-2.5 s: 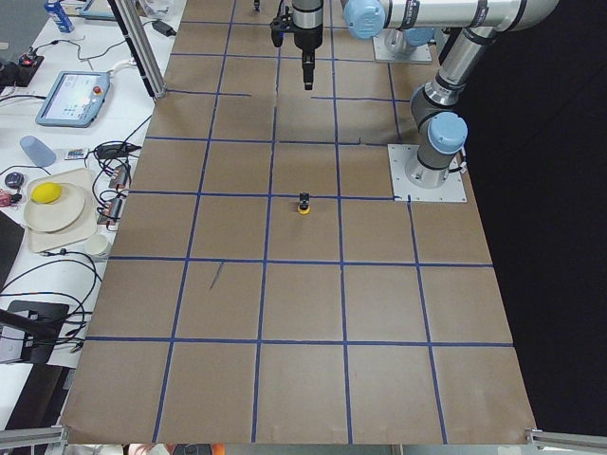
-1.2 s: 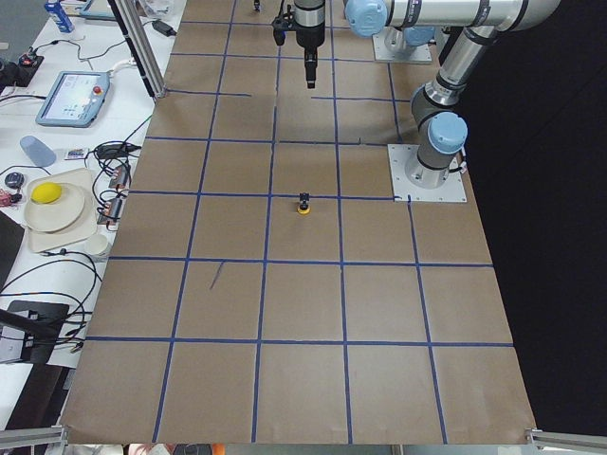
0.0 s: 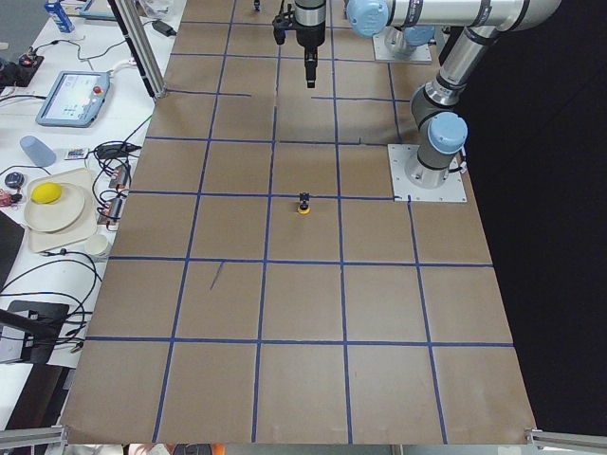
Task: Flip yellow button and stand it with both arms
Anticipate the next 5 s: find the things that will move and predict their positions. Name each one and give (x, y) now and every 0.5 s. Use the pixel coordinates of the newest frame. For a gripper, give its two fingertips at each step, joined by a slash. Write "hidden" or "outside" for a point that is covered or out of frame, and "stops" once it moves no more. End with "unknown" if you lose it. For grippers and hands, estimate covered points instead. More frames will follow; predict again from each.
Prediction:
yellow and black push button: (303, 204) (303, 204) (303, 204) (303, 204) (303, 204) (304, 204) (304, 204) (304, 205) (300, 189) (294, 165) (288, 143)
robot's left gripper: (311, 89)/(311, 69) (305, 100)/(303, 80) (290, 162)/(283, 140) (291, 198)/(283, 176) (303, 207)/(293, 186) (308, 208)/(298, 189) (308, 208)/(303, 195) (311, 210)/(306, 199) (309, 209)/(306, 200) (300, 192)/(296, 183) (290, 140)/(285, 130)

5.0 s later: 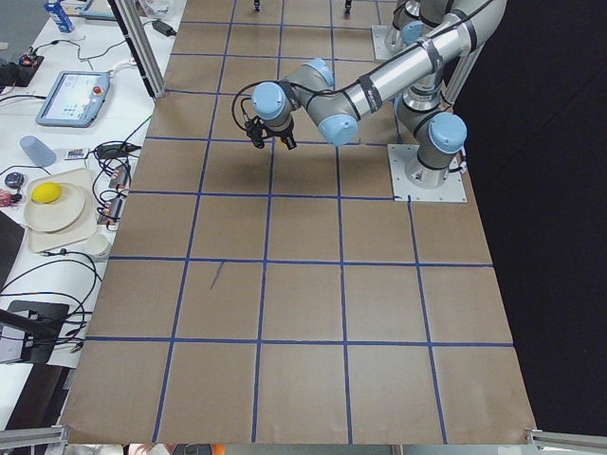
robot's left gripper: (291, 144)/(285, 133) (285, 81)/(277, 71) (285, 28)/(276, 19) (291, 2)/outside outside outside outside outside outside outside outside

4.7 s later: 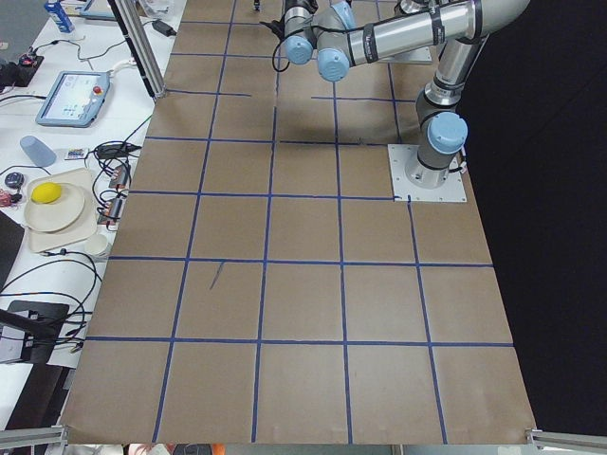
robot's left gripper: outside outside (296, 34)/(275, 15) (290, 88)/(277, 67) (302, 99)/(297, 81) (307, 96)/(302, 78) (303, 91)/(300, 72) stops
robot's right gripper: outside outside outside outside (278, 2)/(277, 0) (281, 2)/outside (295, 6)/(291, 3) (299, 5)/(295, 2) (302, 8)/(294, 3) outside outside

